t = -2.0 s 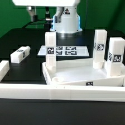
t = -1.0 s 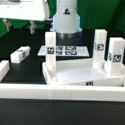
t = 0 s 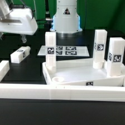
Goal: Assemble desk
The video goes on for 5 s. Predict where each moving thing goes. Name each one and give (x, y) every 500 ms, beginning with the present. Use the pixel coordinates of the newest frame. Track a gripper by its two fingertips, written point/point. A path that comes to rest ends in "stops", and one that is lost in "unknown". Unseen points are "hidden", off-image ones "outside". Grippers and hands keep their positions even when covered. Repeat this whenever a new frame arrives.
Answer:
white desk leg: (20, 54) (20, 54) (20, 54) (20, 54) (20, 54) (20, 54) (20, 54) (20, 54) (21, 54) (21, 54) (21, 42)
gripper: (5, 40)/(21, 42) (6, 41)/(22, 42) (6, 41)/(22, 42) (8, 41)/(24, 41) (6, 42)/(22, 43) (4, 43)/(20, 44) (4, 47)/(20, 49) (8, 53)/(25, 57) (13, 55)/(22, 57) (13, 55)/(20, 57) (12, 36)/(20, 38)

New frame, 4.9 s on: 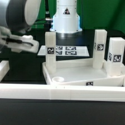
white desk leg: (22, 44) (17, 37) (18, 36) (21, 38) (24, 41) (27, 45) (33, 47) (40, 47) (35, 40) (31, 35) (41, 37)
gripper: (13, 43)/(21, 44) (8, 36)/(16, 38) (9, 32)/(17, 34) (7, 35)/(16, 37) (17, 30)/(27, 31) (25, 30)/(36, 32) (29, 31)/(41, 33) (40, 28)/(52, 30) (31, 24)/(43, 26) (29, 16)/(42, 17) (32, 17)/(44, 17)

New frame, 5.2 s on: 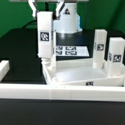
white desk leg: (46, 38) (47, 40) (55, 50) (56, 52) (62, 56) (61, 53) (60, 53) (58, 54) (58, 55) (59, 57) (59, 59)
gripper: (40, 19)/(52, 19) (41, 21)/(53, 21) (49, 32)/(62, 32) (52, 35)/(64, 35) (58, 39)/(70, 39) (56, 35)/(68, 35) (55, 36)/(67, 36) (50, 35)/(63, 35) (51, 36)/(64, 36) (54, 40)/(66, 40) (54, 42)/(66, 43)

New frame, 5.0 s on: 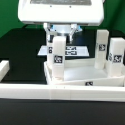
gripper: (54, 42)/(66, 43) (54, 43)/(66, 44) (47, 42)/(73, 44) (45, 34)/(73, 35) (47, 34)/(75, 35) (50, 40)/(77, 38) (48, 41)/(75, 40) (40, 46)/(67, 46) (41, 46)/(67, 45) (41, 46)/(68, 46) (52, 48)/(65, 48)

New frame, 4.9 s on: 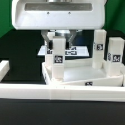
white desk leg: (59, 59) (58, 59) (59, 59) (60, 59) (63, 60) (64, 59) stops
white desk top with attached legs: (82, 73) (83, 73) (82, 72) (81, 72) (79, 71) stops
gripper: (52, 48)/(65, 48) (52, 48)/(65, 48) (52, 48)/(63, 49) (52, 47)/(60, 50) (57, 47)/(62, 50) (56, 46)/(70, 52) (57, 48)/(81, 51) (54, 49)/(81, 49) (51, 51)/(77, 49) (57, 51)/(72, 49) (59, 51)/(70, 50)

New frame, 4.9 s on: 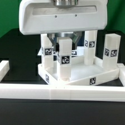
white desk leg: (64, 59) (66, 60) (68, 60) (72, 60) (73, 60) stops
gripper: (59, 51)/(70, 50) (60, 50)/(71, 51) (63, 50)/(71, 52) (64, 50)/(71, 53) (59, 49)/(79, 54) (59, 51)/(85, 52) (56, 52)/(83, 51) (63, 54)/(88, 51) (67, 53)/(83, 51) (69, 53)/(80, 52) (68, 52)/(80, 52)

